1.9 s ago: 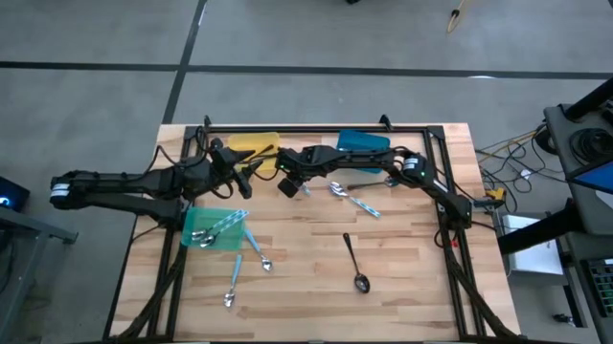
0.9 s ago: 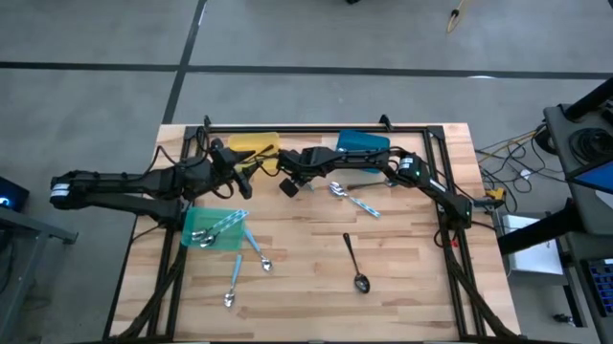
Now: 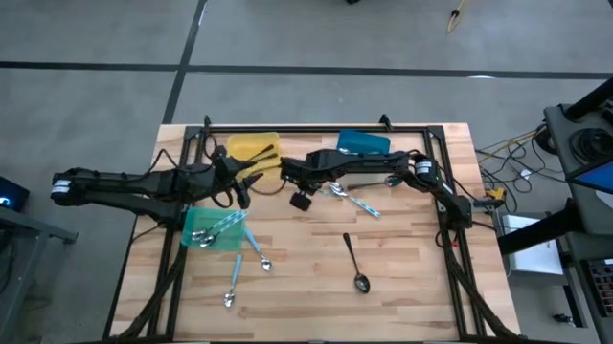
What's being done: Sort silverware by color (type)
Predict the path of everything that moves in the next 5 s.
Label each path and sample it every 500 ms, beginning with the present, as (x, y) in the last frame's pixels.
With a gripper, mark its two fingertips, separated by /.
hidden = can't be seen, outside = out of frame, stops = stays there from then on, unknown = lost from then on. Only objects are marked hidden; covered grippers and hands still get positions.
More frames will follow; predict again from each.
spoon with patterned light blue handle: (307, 184) (301, 203) (295, 222) (294, 221) (291, 220) hidden hidden hidden (305, 212) stops
robot's left gripper: (258, 164)/(263, 173) (260, 180)/(264, 190) (270, 203)/(272, 214) (286, 218)/(287, 229) (289, 219)/(290, 230) (290, 219)/(291, 229) (286, 219)/(287, 229) (273, 203)/(274, 214) (292, 209)/(294, 220) (299, 208)/(302, 219) (303, 210)/(304, 219)
robot's right gripper: (306, 186)/(306, 185) (301, 228)/(301, 227) (297, 229)/(297, 228) (297, 227)/(297, 226) (293, 226)/(293, 225) (296, 224)/(296, 224) (300, 224)/(300, 223) (314, 213)/(314, 213) (311, 213)/(311, 212) (310, 216)/(310, 216) (307, 219)/(307, 218)

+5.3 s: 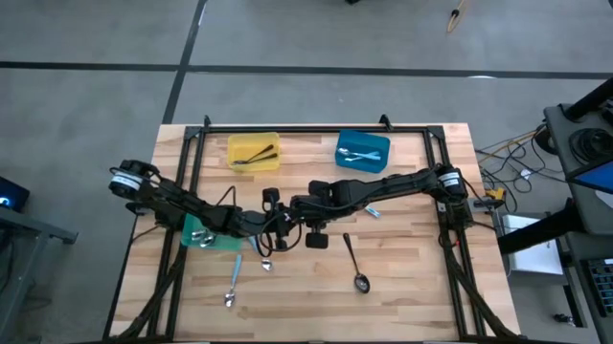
spoon with patterned light blue handle: (303, 215) (302, 214) (297, 213) (268, 217) (268, 211) (268, 205) (270, 203) (272, 204) (274, 204) (285, 201) (298, 197)
robot's left gripper: (302, 210)/(304, 218) (302, 209)/(303, 217) (294, 205)/(296, 213) (263, 211)/(264, 220) (253, 209)/(255, 218) (260, 201)/(263, 210) (269, 197)/(272, 206) (270, 197)/(273, 206) (268, 194)/(275, 209) (269, 193)/(277, 214) (282, 191)/(285, 202)
robot's right gripper: (307, 219)/(307, 218) (303, 219)/(304, 216) (307, 206)/(308, 201) (301, 205)/(302, 199) (291, 219)/(290, 208) (291, 205)/(292, 193) (284, 207)/(285, 193) (283, 201)/(283, 196) (282, 201)/(282, 200) (291, 196)/(291, 195) (291, 192)/(291, 191)

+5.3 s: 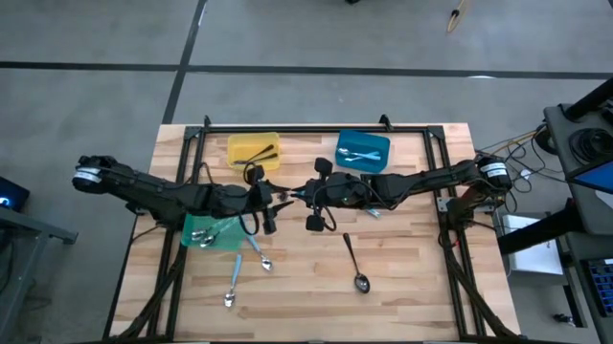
spoon with patterned light blue handle: (306, 194) (305, 193) (305, 192) (296, 192) (274, 194) (249, 201) (229, 218) (218, 230) (216, 233) stops
robot's left gripper: (291, 190)/(294, 200) (294, 191)/(295, 196) (295, 194)/(295, 194) (293, 193)/(293, 193) (284, 191)/(284, 191) (249, 200)/(249, 200) (233, 217)/(233, 217) (225, 223)/(225, 223) (222, 227)/(222, 227) (221, 226)/(222, 228) (236, 213)/(237, 215)
robot's right gripper: (292, 192)/(292, 192) (292, 193)/(292, 192) (291, 193)/(292, 191) (293, 196)/(294, 191) (298, 198)/(301, 183) (314, 194)/(316, 179) (312, 198)/(314, 183) (312, 198)/(314, 183) (312, 198)/(314, 183) (312, 198)/(315, 183) (323, 199)/(328, 187)

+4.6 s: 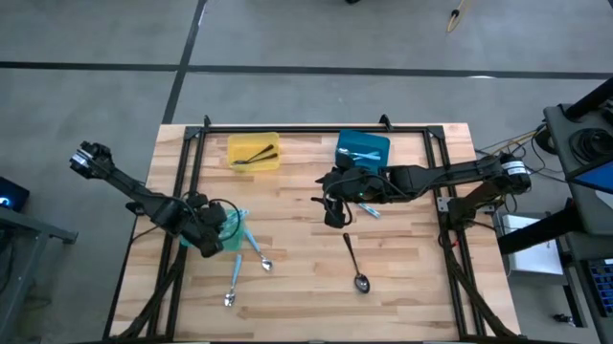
robot's left gripper: (222, 226)/(223, 228) (238, 208)/(239, 210) (249, 192)/(250, 195) (260, 173)/(260, 176) (260, 160)/(261, 163) stops
robot's right gripper: (312, 198)/(315, 183) (325, 200)/(331, 188) (339, 199)/(348, 191) (356, 198)/(364, 190) (361, 196)/(360, 185) (351, 190)/(355, 182) (352, 179)/(353, 179) (353, 186)/(354, 186) (359, 196)/(360, 196) (372, 208)/(373, 208) (382, 202)/(382, 202)

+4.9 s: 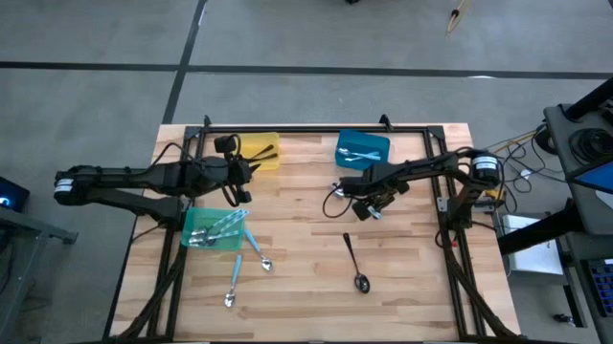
black spoon: hidden (386, 188) (386, 188) (386, 188) (390, 189) (399, 193) (386, 195) (362, 186) (342, 171) (324, 158) (312, 146)
robot's left gripper: (259, 160)/(260, 163) (258, 161)/(259, 164) (258, 161)/(259, 164) (258, 161)/(258, 164) (258, 161)/(259, 164) (257, 162)/(258, 164) (257, 162)/(258, 165) (263, 165)/(263, 168) (264, 163)/(265, 166) (265, 161)/(265, 164) (252, 149)/(253, 152)
robot's right gripper: (381, 205)/(381, 205) (387, 196)/(387, 196) (380, 191)/(387, 191) (379, 192)/(387, 192) (386, 193)/(388, 193) (398, 194)/(398, 194) (392, 194)/(392, 194) (344, 186)/(344, 186) (328, 172)/(328, 172) (321, 154)/(321, 154) (305, 141)/(305, 141)

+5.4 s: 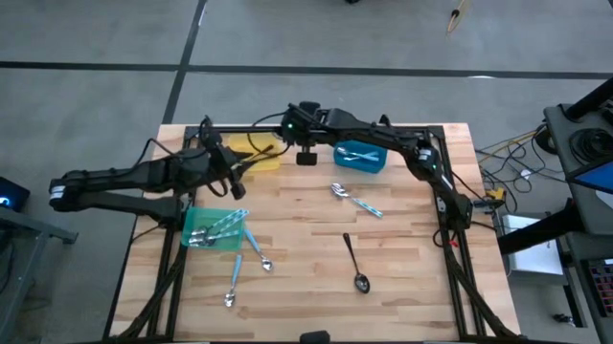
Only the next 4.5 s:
black spoon: (302, 137) (298, 148) (300, 156) (300, 157) (298, 157) (291, 152) (280, 138) (271, 130) (267, 134) (265, 137)
robot's left gripper: (254, 155)/(256, 160) (257, 149)/(265, 160) (270, 156)/(275, 168) (277, 159)/(280, 167) (276, 156)/(276, 157) (271, 148)/(271, 148) (258, 131)/(258, 131) (246, 132)/(246, 132) (237, 136)/(237, 136) (238, 138)/(238, 138)
robot's right gripper: (300, 135)/(300, 135) (305, 142)/(305, 142) (299, 156)/(299, 156) (297, 158)/(297, 158) (295, 156)/(295, 156) (294, 151)/(295, 142) (301, 136)/(301, 127) (304, 133)/(303, 124) (299, 136)/(299, 130) (295, 142)/(294, 135)

